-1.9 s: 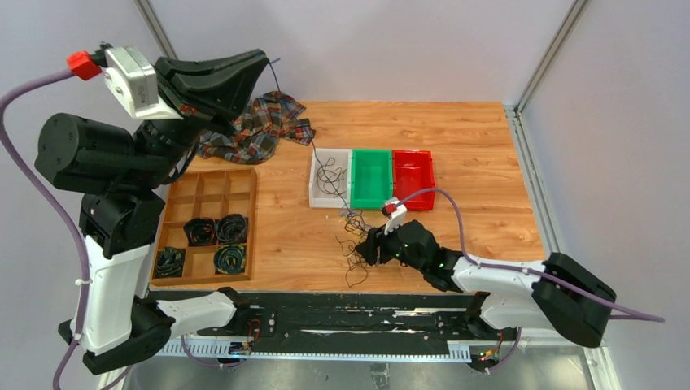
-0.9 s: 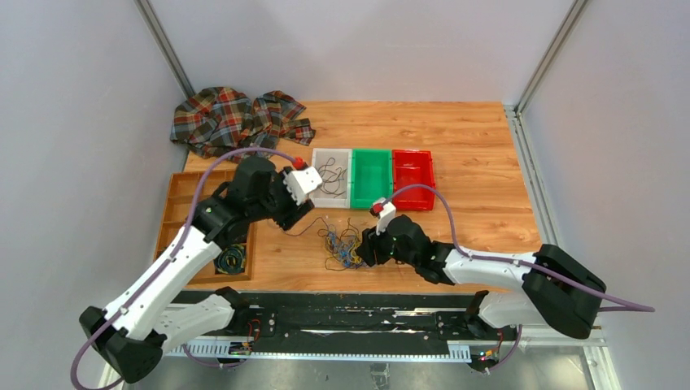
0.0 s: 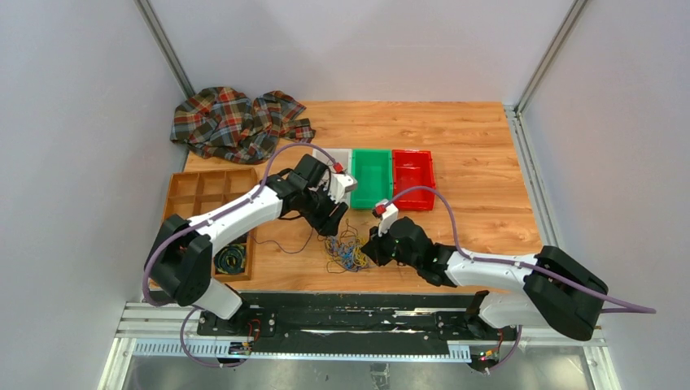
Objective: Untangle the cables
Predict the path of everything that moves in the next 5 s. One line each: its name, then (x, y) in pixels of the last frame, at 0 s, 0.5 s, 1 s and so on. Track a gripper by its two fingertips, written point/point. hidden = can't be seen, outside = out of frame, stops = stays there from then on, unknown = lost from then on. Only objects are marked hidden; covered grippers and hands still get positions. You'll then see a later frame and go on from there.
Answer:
blue cable: (344, 250) (344, 249) (343, 239) (343, 223) (343, 210) (342, 181) (338, 131) (353, 128) (370, 130) (380, 131) (379, 136)
yellow cable: (357, 254) (358, 254) (359, 253) (360, 253) (359, 255) hidden hidden (369, 262) (373, 264) stops
yellow cable: (345, 250) (346, 249) (350, 249) (353, 251) (352, 253) (350, 251) (356, 253) (359, 253) (363, 254) stops
long brown cable: (341, 249) (342, 248) (347, 248) (352, 249) (349, 250) (348, 249) (353, 250) (356, 251) stops
dark purple cable tangle: (333, 249) (334, 249) (338, 248) (342, 248) (339, 251) (337, 251) (340, 251) (343, 252) stops
robot's left gripper: (328, 222)/(337, 233) (334, 236)/(337, 238) (338, 212)/(338, 212) (333, 199)/(333, 199) (336, 185)/(336, 185) (335, 135)/(335, 135) (326, 82)/(326, 82) (343, 88)/(343, 88) (375, 107)/(375, 107) (386, 103)/(386, 103) (386, 100)/(386, 100)
robot's right gripper: (362, 248)/(363, 248) (365, 249)/(366, 248) (371, 246)/(372, 246) (365, 231)/(382, 220) (334, 232)/(347, 218) (349, 247)/(357, 241) (359, 261)/(370, 254) (359, 256)/(376, 246) (383, 233)/(404, 228) (392, 232)/(413, 228) (395, 230)/(417, 227)

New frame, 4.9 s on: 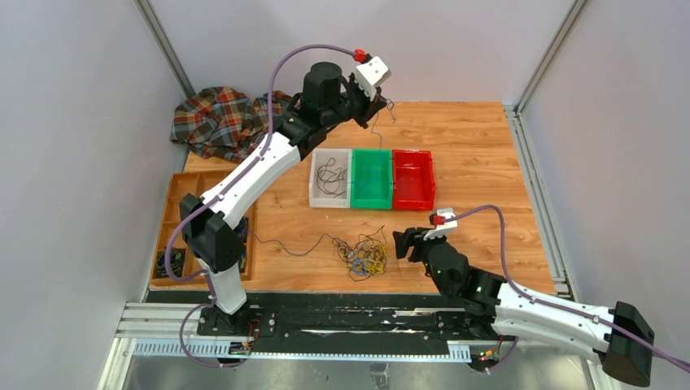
blue cable: (381, 131) (374, 145) (372, 174) (372, 182) (372, 184) (372, 184) (372, 184) (372, 184) (372, 184) hidden (372, 184)
blue cable: (359, 265) (359, 265) (359, 265) (359, 265) (359, 265) (359, 265) (359, 265) (359, 264) (357, 257) (354, 241) (351, 231)
yellow cable: (375, 263) (375, 263) (375, 263) (375, 263) (375, 263) (375, 263) (375, 263) (375, 263) (375, 265) (378, 283) (380, 286)
robot's left gripper: (386, 102)/(386, 102) (378, 121)/(378, 121) (372, 158)/(372, 158) (372, 168)/(374, 172) (364, 149)/(377, 171) (348, 215)/(355, 232) (359, 238)/(358, 255) (365, 249)/(363, 256) (364, 241)/(364, 241) (361, 224)/(361, 224) (357, 217)/(357, 217)
robot's right gripper: (395, 230)/(417, 227) (397, 230)/(418, 226) (402, 219)/(423, 218) (411, 217)/(430, 217) (409, 215)/(429, 216) (408, 219)/(425, 219) (409, 222)/(421, 222) (410, 222)/(417, 222) (407, 222)/(414, 221) (376, 224)/(394, 215) (356, 223)/(373, 213)

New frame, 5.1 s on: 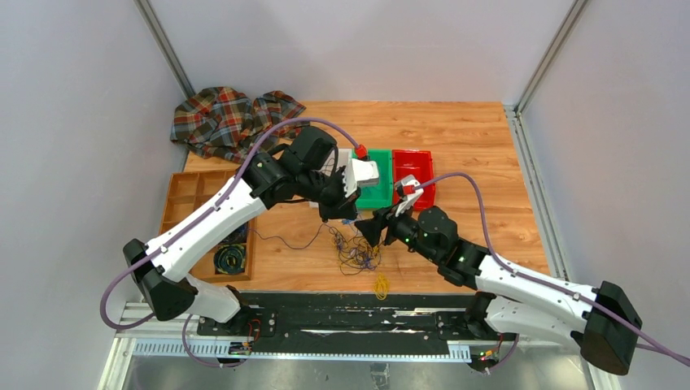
blue cable: (350, 229) (349, 233) (348, 230) (349, 226) (345, 222) (341, 211) (365, 187) (370, 180) (369, 185) hidden hidden
robot's left gripper: (357, 217)/(357, 217) (354, 217)/(354, 217) (353, 220)/(353, 220) (357, 218)/(357, 218) (359, 202)/(359, 202) (366, 178)/(366, 178) (377, 173)/(377, 173) (373, 160)/(373, 160) (369, 154)/(378, 168) (355, 171)/(363, 191) (350, 226)/(355, 240)
robot's right gripper: (356, 222)/(372, 212) (358, 216)/(374, 206) (353, 214)/(368, 205) (347, 212)/(356, 208) (367, 227)/(372, 225) (385, 240)/(393, 239) (397, 229)/(406, 228) (403, 227)/(413, 226) (406, 225)/(415, 225) stops

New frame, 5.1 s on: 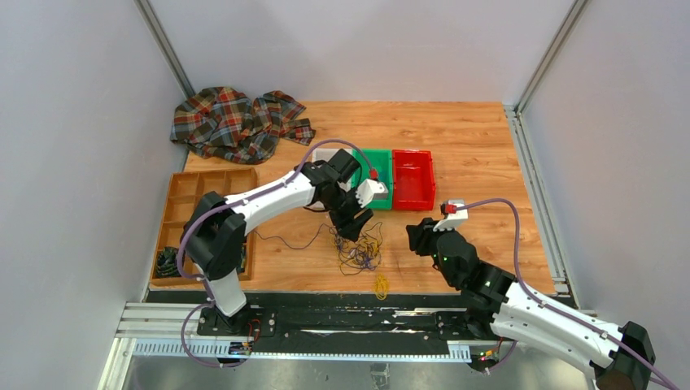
yellow cable: (361, 249) (361, 249) (359, 229) (358, 237) (358, 245) (355, 257) (349, 272) (348, 274) (349, 277) (351, 283) (351, 292)
long brown cable: (357, 249) (357, 249) (357, 246) (357, 246) (356, 246) (354, 241) (355, 228) (359, 211) (331, 176) (299, 142) (276, 121)
robot's left gripper: (352, 227)/(358, 240) (354, 237)/(355, 237) (360, 217)/(360, 217) (357, 216)/(357, 216) (353, 223)/(353, 223) (357, 208)/(357, 208) (358, 183)/(358, 183) (357, 162)/(357, 162) (334, 130)/(334, 130) (222, 20)/(222, 20) outside
robot's right gripper: (409, 225)/(418, 224) (410, 223)/(418, 223) (393, 221)/(414, 216) (365, 216)/(384, 201) (361, 210)/(370, 204) (360, 218)/(365, 215) (359, 229)/(375, 218) (337, 216)/(349, 206) (338, 224)/(342, 221) (353, 239)/(357, 237) (364, 249)/(370, 246)

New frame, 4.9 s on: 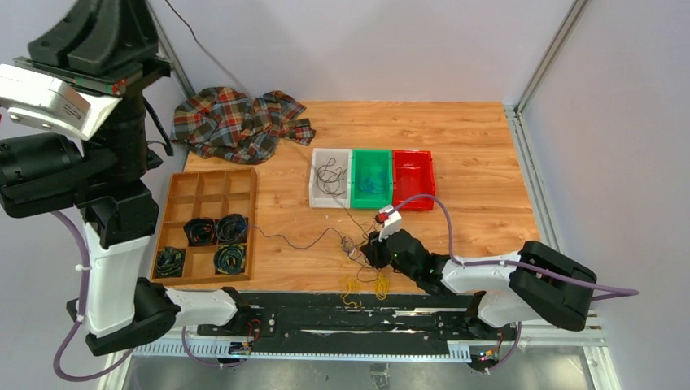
long brown cable: (276, 121) hidden (212, 43) (310, 119) hidden (327, 121) (323, 129) (326, 145) (329, 159) (329, 166) (332, 169)
robot's left gripper: outside outside outside outside outside (309, 5)/(309, 5) (327, 20)/(327, 20) (337, 56)/(337, 56) (356, 87)/(356, 87) (344, 128)/(344, 128) (356, 136)/(356, 136)
robot's right gripper: (361, 247)/(366, 245) (368, 251)/(376, 247) (372, 245)/(382, 241) (375, 224)/(390, 220) (377, 223)/(392, 218) (387, 220)/(403, 217) (396, 222)/(411, 219) (396, 223)/(412, 220) (396, 223)/(412, 220) (397, 223)/(413, 220) (401, 220)/(418, 218)

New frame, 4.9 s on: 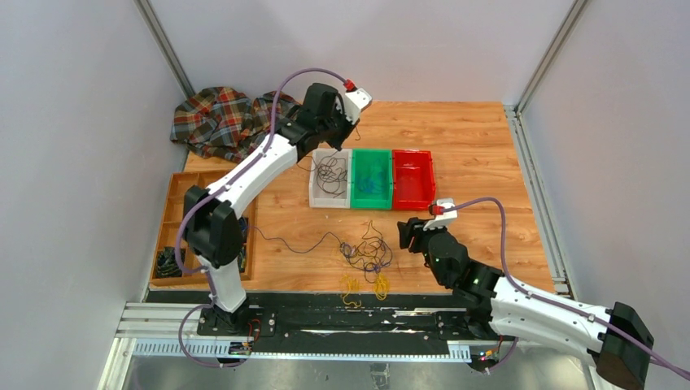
robot's left gripper: (349, 135)/(349, 135) (372, 141)/(372, 141) (344, 155)/(344, 155) (334, 161)/(334, 161) (344, 158)/(352, 165) (308, 132)/(331, 145) (298, 159)/(316, 163) (312, 161)/(313, 161) (331, 158)/(331, 158) (339, 170)/(339, 170) (332, 158)/(348, 171)

